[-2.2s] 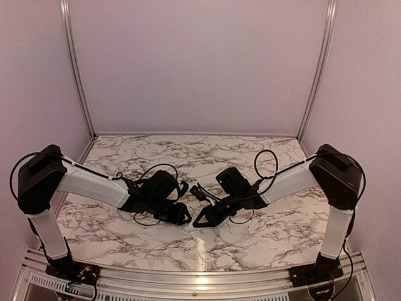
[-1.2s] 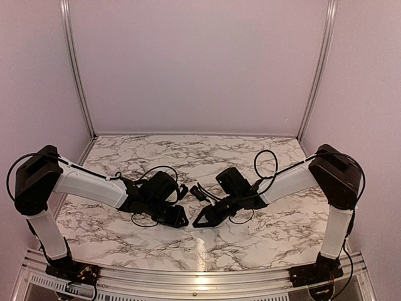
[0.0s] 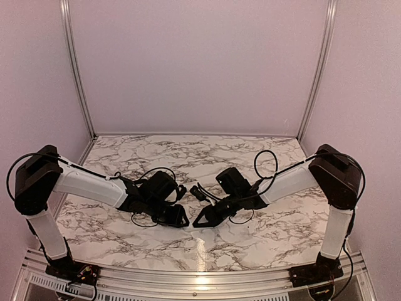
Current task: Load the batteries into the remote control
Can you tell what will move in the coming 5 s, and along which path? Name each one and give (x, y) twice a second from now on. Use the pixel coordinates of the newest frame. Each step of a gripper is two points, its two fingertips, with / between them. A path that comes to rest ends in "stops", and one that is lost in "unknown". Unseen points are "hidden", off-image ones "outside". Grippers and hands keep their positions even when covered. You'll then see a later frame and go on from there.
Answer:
white remote control: (204, 223) (204, 223) (204, 223) (204, 223) (204, 223) (204, 223) (204, 223) (204, 223) (204, 223) (204, 218) (211, 193)
left gripper: (188, 226)/(189, 223) (189, 224)/(190, 222) (189, 224)/(190, 221) (188, 223)/(188, 221) (190, 218)/(191, 215) (190, 193)/(191, 190) (201, 201)/(203, 199) (204, 234)/(210, 227) (206, 230)/(211, 222) (207, 225)/(209, 217) (215, 199)/(213, 186)
right gripper: (194, 227)/(192, 224) (194, 227)/(192, 224) (194, 227)/(192, 224) (193, 227)/(192, 224) (193, 227)/(192, 224) (202, 209)/(200, 206) (232, 183)/(246, 171) (247, 177)/(262, 167) (251, 177)/(264, 169) (249, 181)/(260, 175) (242, 174)/(243, 161)

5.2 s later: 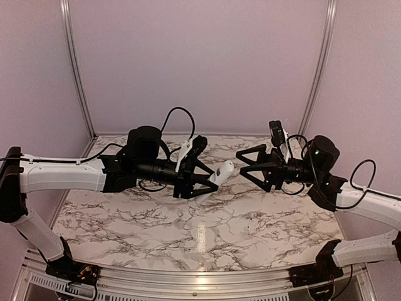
white remote control: (214, 182) (212, 179) (211, 177) (212, 174) (213, 173) (214, 172) (225, 191) (227, 193) (226, 193) (223, 193) (222, 194)
left gripper: (218, 187)/(214, 173) (215, 186)/(212, 170) (214, 184)/(210, 167) (214, 181)/(210, 164) (211, 176)/(204, 159) (208, 170)/(197, 153) (189, 163)/(173, 153) (185, 165)/(167, 157) (184, 167)/(165, 159) (184, 169)/(166, 162) (184, 170)/(166, 163)
right gripper: (239, 171)/(236, 154) (225, 176)/(224, 158) (220, 177)/(217, 157) (215, 172)/(209, 157) (213, 168)/(213, 156) (211, 164)/(217, 154) (217, 186)/(215, 181) (221, 190)/(214, 187) (220, 191)/(212, 188) (217, 191)/(210, 188) (214, 192)/(208, 190)

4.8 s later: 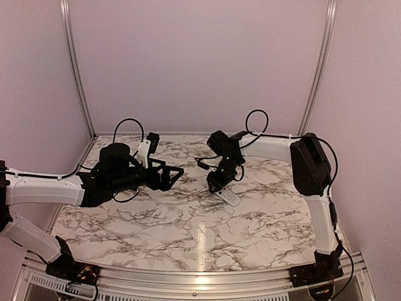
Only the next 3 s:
white remote control: (222, 194) (222, 194) (222, 194) (221, 195) (216, 197) (212, 199) (211, 199)
left gripper: (184, 170)/(166, 162) (184, 170)/(167, 163) (185, 169)/(168, 162) (186, 169)/(168, 162) (186, 169)/(168, 162) (186, 167)/(168, 161) (182, 152)/(180, 149)
right gripper: (217, 191)/(209, 189) (212, 192)/(206, 189) (228, 183)/(223, 181) (239, 192)/(234, 189) (229, 199)/(224, 196) (222, 204)/(218, 200) (227, 189)/(224, 186)

